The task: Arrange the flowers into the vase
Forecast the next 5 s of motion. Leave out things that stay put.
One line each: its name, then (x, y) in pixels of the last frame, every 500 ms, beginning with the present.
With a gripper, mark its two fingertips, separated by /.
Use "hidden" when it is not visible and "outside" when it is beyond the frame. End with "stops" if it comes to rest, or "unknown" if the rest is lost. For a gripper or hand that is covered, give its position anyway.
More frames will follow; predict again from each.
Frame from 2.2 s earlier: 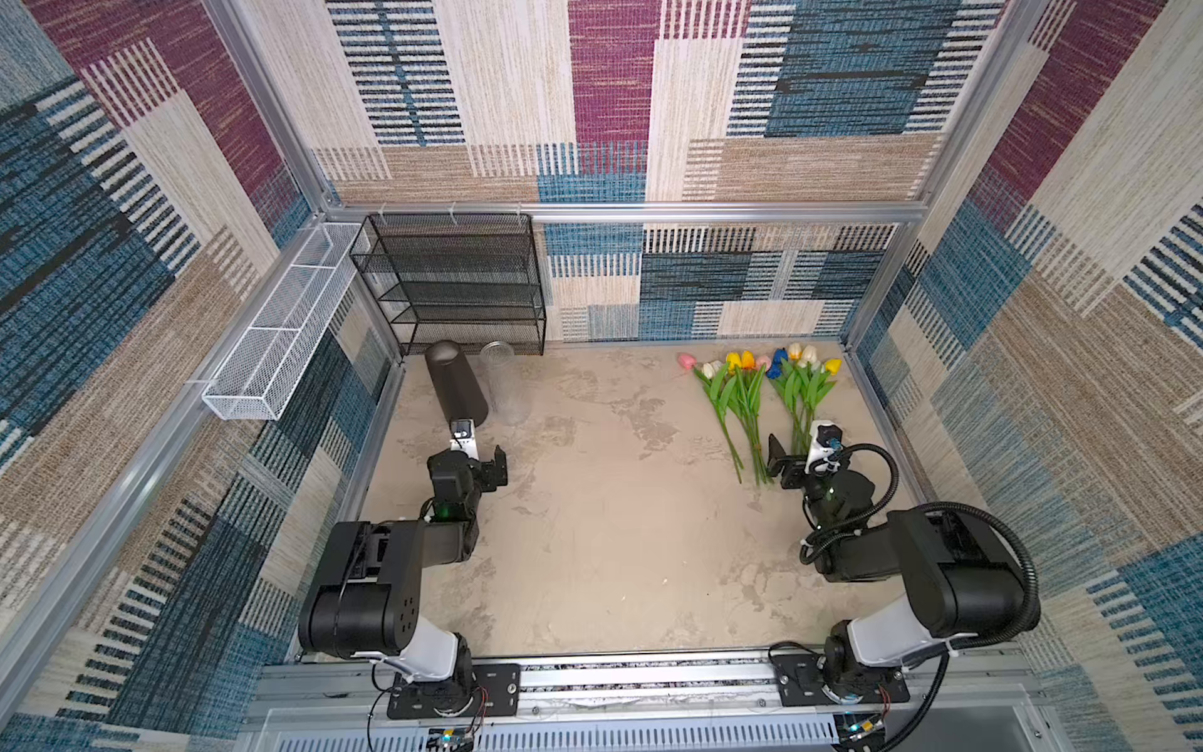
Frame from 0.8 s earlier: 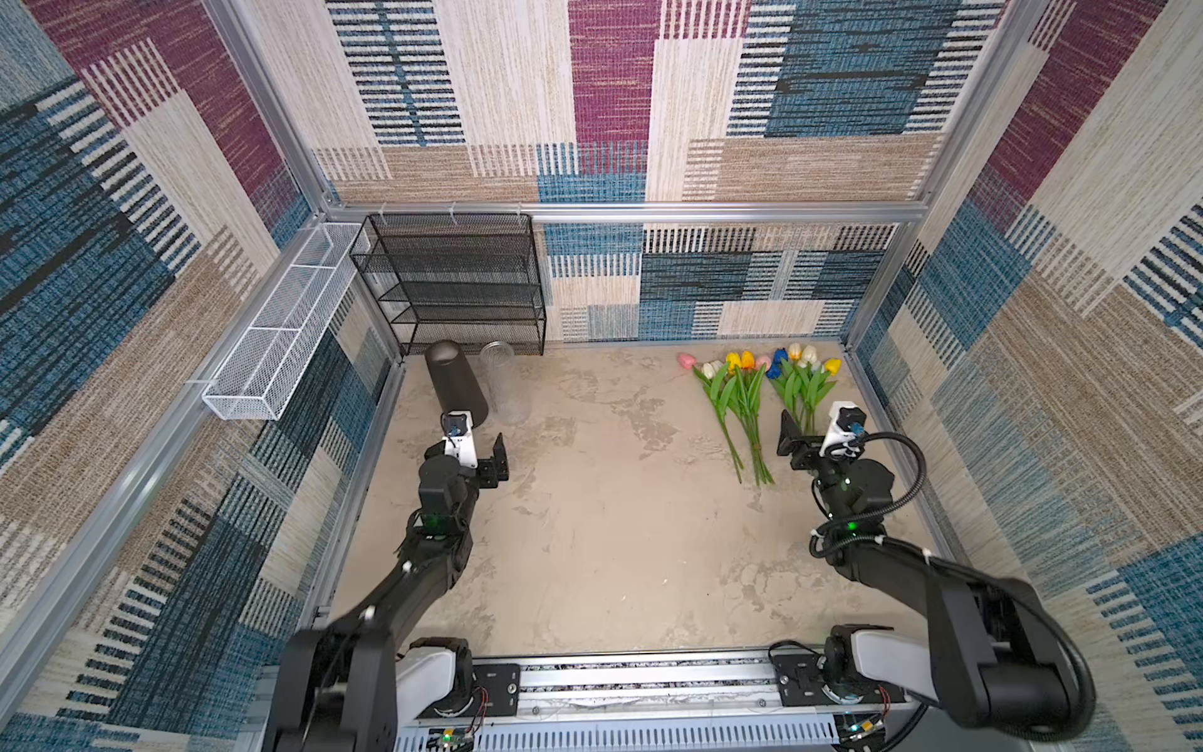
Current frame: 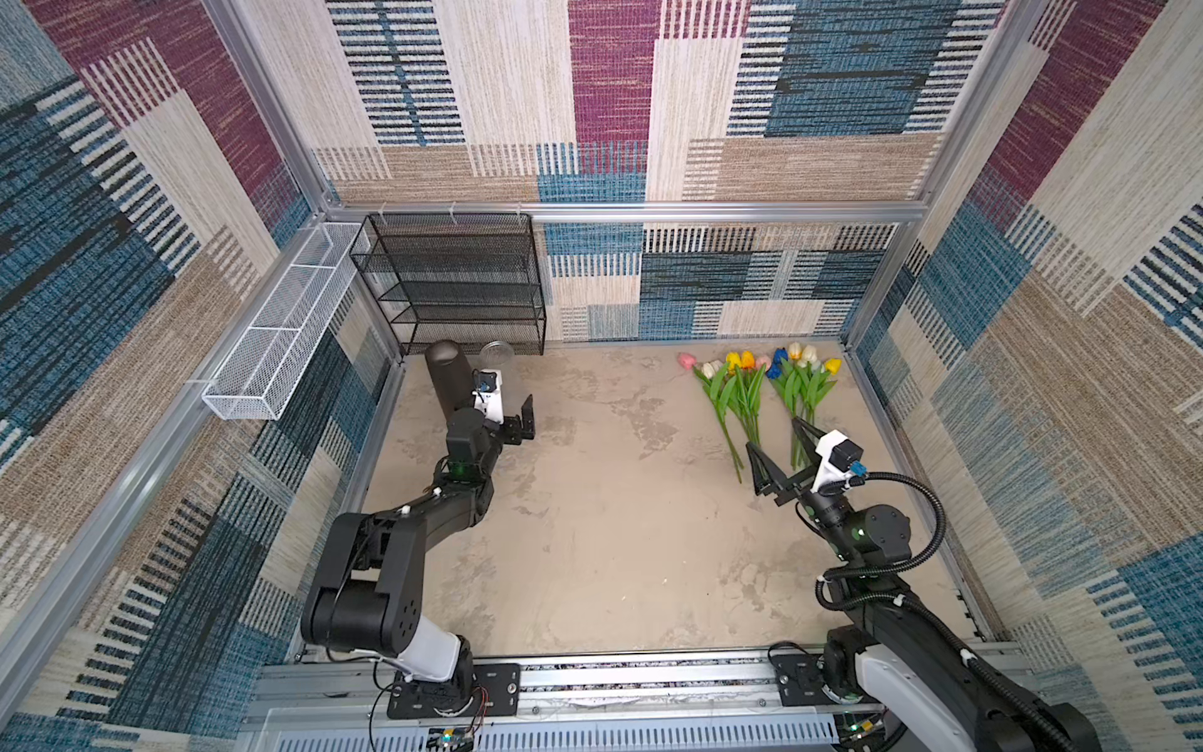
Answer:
clear glass vase: (502, 384) (502, 384) (502, 384) (535, 389) (616, 408) (648, 421) stops
robot's left gripper: (484, 394)/(530, 399) (484, 356)/(528, 359) (491, 356)/(521, 358) (502, 363)/(533, 367) (640, 376)/(666, 396) (653, 389)/(677, 410) (645, 379)/(680, 410) (624, 360)/(664, 399) (598, 466)/(630, 501) (601, 467)/(634, 497) (601, 462)/(634, 492)
robot's right gripper: (749, 443)/(792, 420) (746, 450)/(787, 422) (748, 448)/(789, 420) (744, 431)/(784, 410) (743, 420)/(781, 409) (747, 415)/(787, 404) (745, 385)/(787, 385) (745, 376)/(776, 379) (726, 421)/(744, 422) (722, 429)/(725, 429) (722, 414)/(725, 414)

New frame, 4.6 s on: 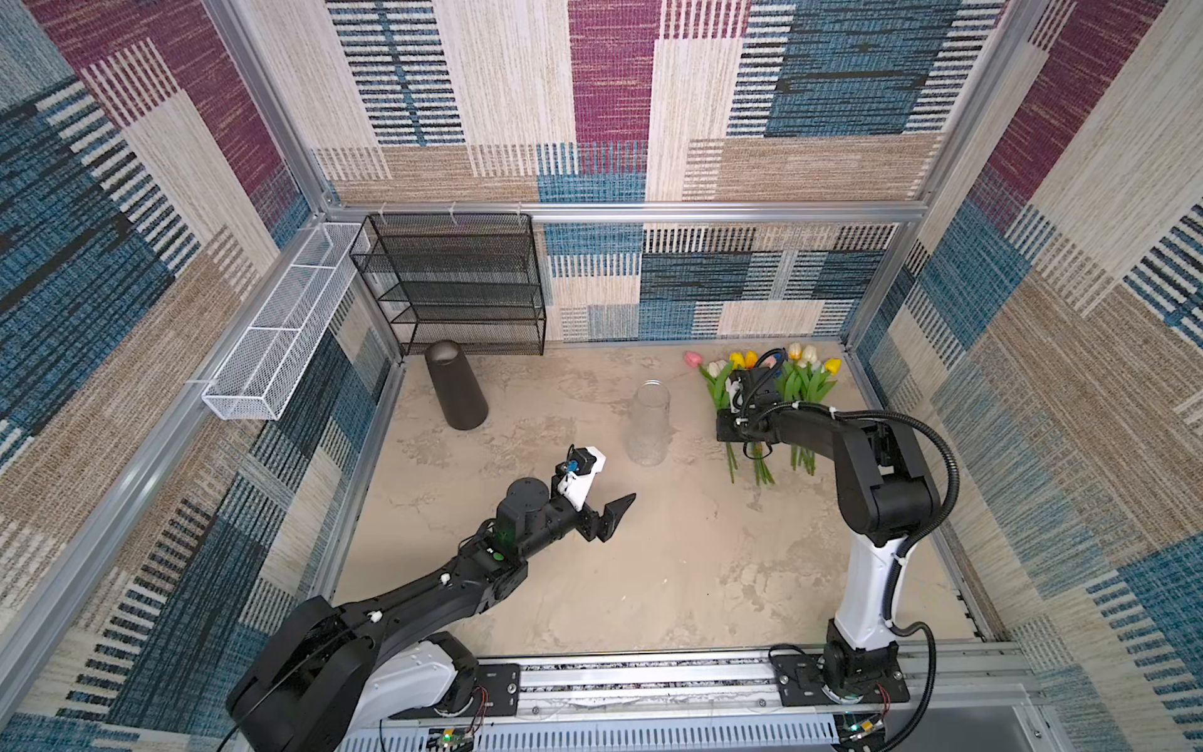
pink tulip: (716, 397) (718, 393) (715, 396) (714, 397) (714, 397) (714, 397) (718, 389) (705, 356) (667, 364) (652, 382) (658, 382)
robot's left gripper: (602, 466)/(634, 496) (601, 461)/(635, 491) (600, 461)/(634, 490) (598, 459)/(633, 489) (598, 460)/(633, 489) (598, 459)/(632, 488) (598, 458)/(632, 488) (593, 450)/(629, 481) (588, 436)/(626, 469) (576, 445)/(616, 477) (567, 439)/(608, 466)
robot's right gripper: (723, 429)/(724, 429) (722, 414)/(726, 414) (718, 424)/(727, 425) (717, 425)/(720, 425) (717, 418)/(726, 418) (717, 423)/(718, 424) (721, 415)/(722, 415) (721, 386)/(721, 385) (704, 355)/(704, 354) (698, 395)/(705, 392) (686, 339)/(702, 336)

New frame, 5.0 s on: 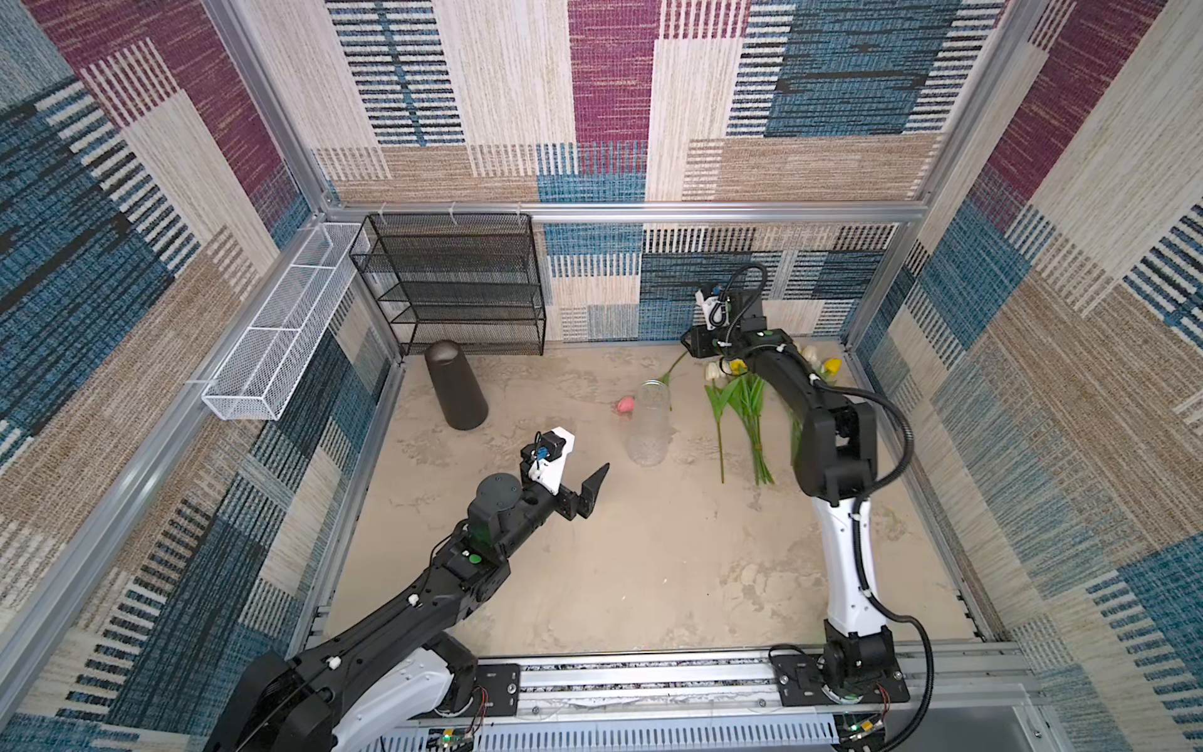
pink tulip: (658, 382) (658, 382) (658, 384) (652, 410) (658, 416) stops
white tulip: (718, 414) (718, 414) (718, 414) (718, 421) (709, 427) (703, 431) (703, 431) (704, 407) (699, 327) (667, 305) (657, 332)
robot's left gripper: (566, 439)/(607, 465) (565, 443)/(605, 469) (566, 444)/(606, 469) (565, 448)/(605, 472) (565, 450)/(605, 474) (565, 449)/(605, 474) (572, 448)/(610, 474) (593, 456)/(626, 495) stops
robot's right gripper: (682, 338)/(698, 335) (659, 349)/(666, 348) (666, 361)/(675, 362) (665, 393)/(674, 394) (676, 425)/(686, 426) (690, 409)/(706, 408) (698, 439)/(711, 438) (706, 428)/(707, 428) (699, 335)/(700, 335) (664, 325)/(665, 324) (654, 342)/(654, 341)

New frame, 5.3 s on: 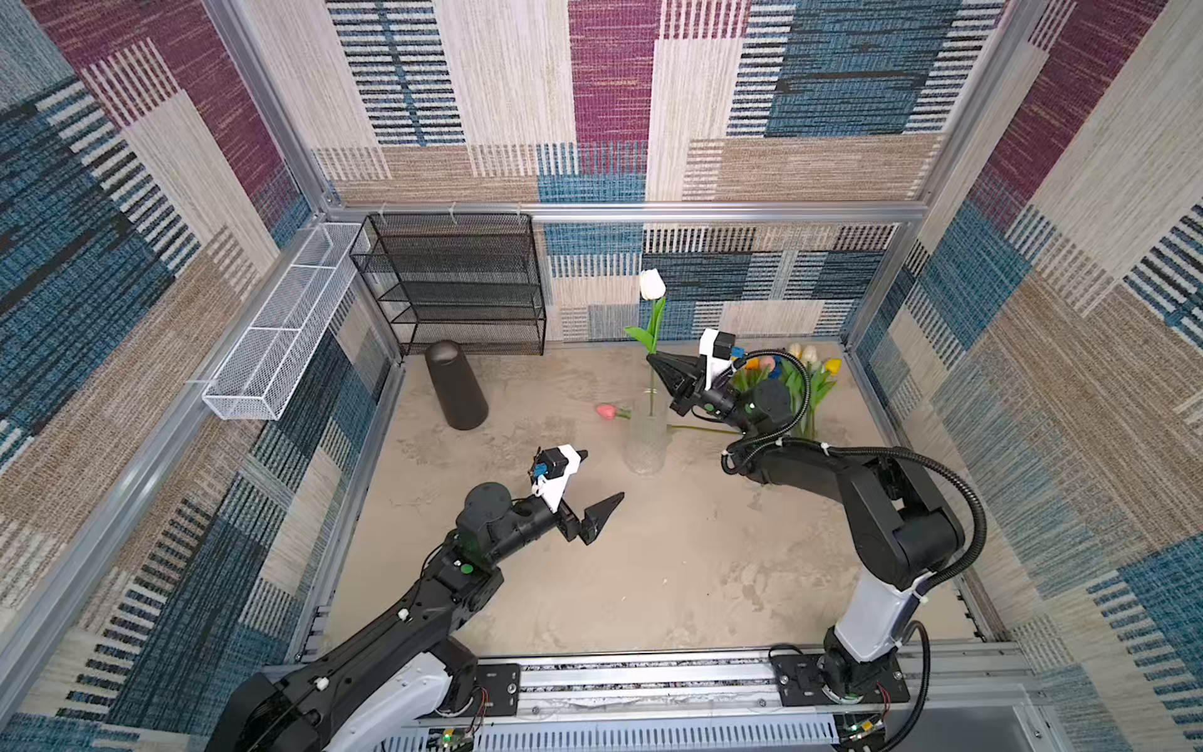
pink tulip: (662, 421) (662, 421) (662, 421) (662, 421) (662, 421) (662, 421) (662, 425) (662, 423) (664, 417) (677, 385) (694, 323)
white tulip: (650, 346) (637, 378) (637, 399) stops
robot's right gripper: (649, 355)/(650, 354) (641, 390)/(641, 388) (642, 401)/(655, 383) (689, 362)/(712, 345) (689, 398)/(707, 383) (677, 423)/(689, 404) (674, 423)/(685, 405) (676, 429)/(686, 411) (676, 427)/(680, 421) (684, 398)/(685, 398) (703, 358)/(704, 357)

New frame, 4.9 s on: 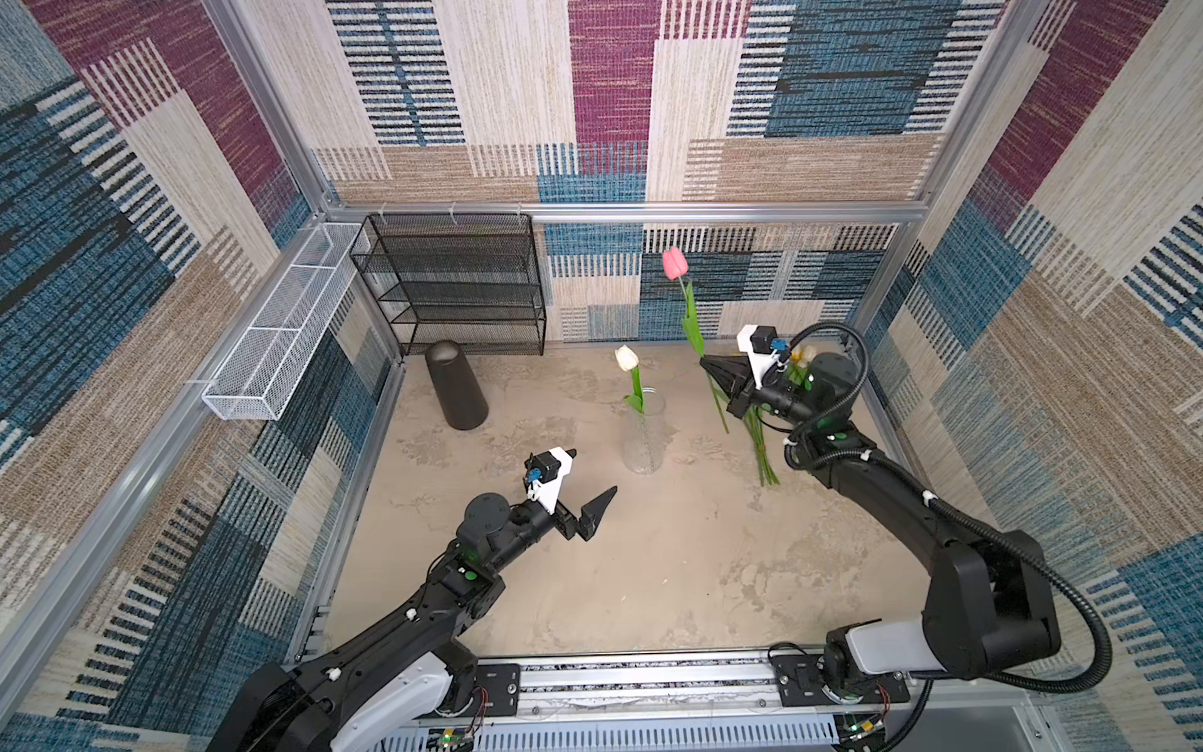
pink tulip: (695, 331) (690, 291) (662, 312) (651, 342) (654, 372) (658, 404) (658, 387) (652, 391) (643, 385) stops
robot's left gripper: (576, 453)/(615, 488) (573, 446)/(613, 482) (567, 451)/(608, 485) (573, 449)/(613, 482) (574, 448)/(614, 481) (574, 450)/(614, 482) (578, 450)/(617, 483) (582, 442)/(621, 477) (585, 442)/(623, 477) (590, 440)/(622, 475) (616, 452)/(643, 488)
robot's right gripper: (701, 361)/(702, 360) (683, 333)/(684, 332) (658, 343)/(658, 342) (651, 366)/(651, 365) (650, 389)/(652, 387) (652, 388)/(659, 374) (640, 364)/(658, 341) (631, 377)/(653, 354) (641, 400)/(670, 373) (735, 344)/(747, 342) (757, 409)/(768, 410)

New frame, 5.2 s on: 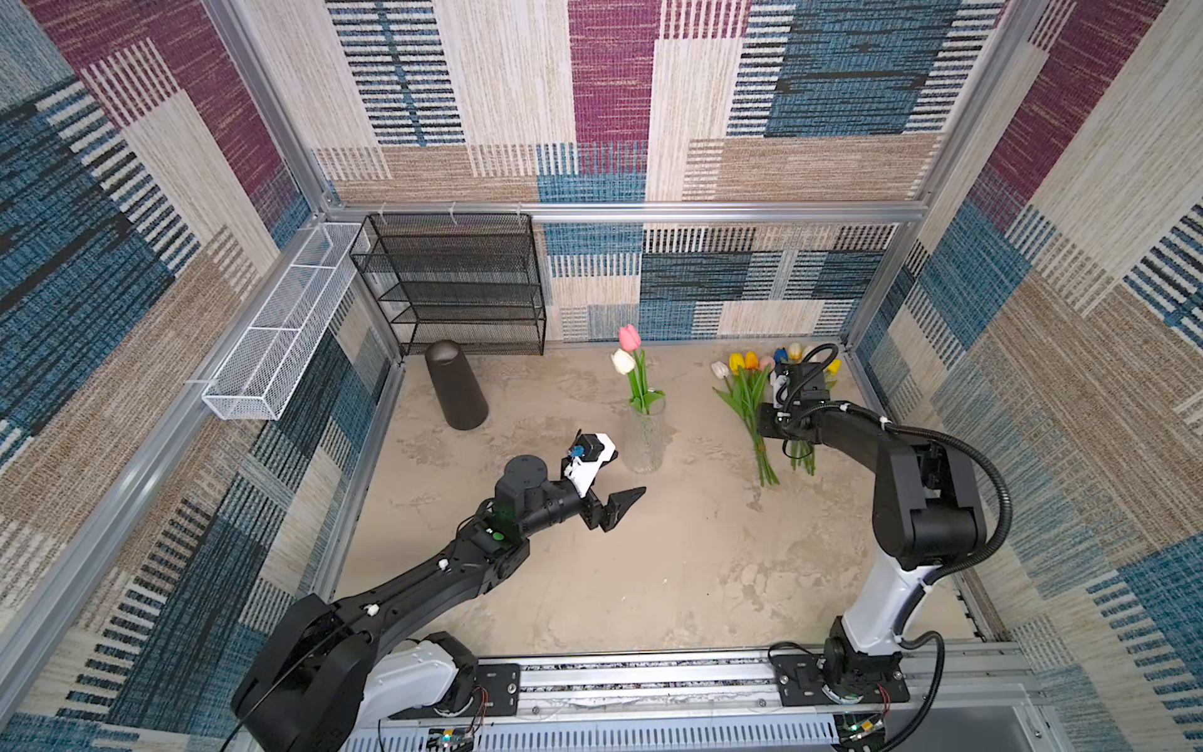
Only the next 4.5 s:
yellow tulip: (750, 408) (751, 406) (755, 384) (754, 344) (726, 325) (691, 319) (668, 314) (656, 319) stops
orange tulip: (756, 410) (757, 408) (760, 385) (760, 340) (728, 313) (692, 306) (649, 328) (624, 357) (636, 353) (621, 363)
pink tulip: (758, 412) (759, 410) (762, 389) (759, 346) (722, 310) (684, 300) (660, 306) (644, 318) stops
pale peach tulip: (761, 410) (762, 409) (767, 389) (766, 347) (732, 310) (692, 299) (668, 304) (656, 313) stops
robot's left gripper: (617, 455)/(644, 490) (618, 455)/(645, 489) (619, 450)/(646, 485) (613, 445)/(642, 482) (603, 444)/(634, 480) (589, 445)/(623, 479) stops
robot's right gripper: (758, 423)/(768, 424) (756, 434)/(761, 434) (761, 414)/(764, 415) (758, 378)/(761, 378) (715, 365)/(717, 362) (677, 350)/(678, 348) (663, 349)/(664, 347) (652, 359)/(652, 358) stops

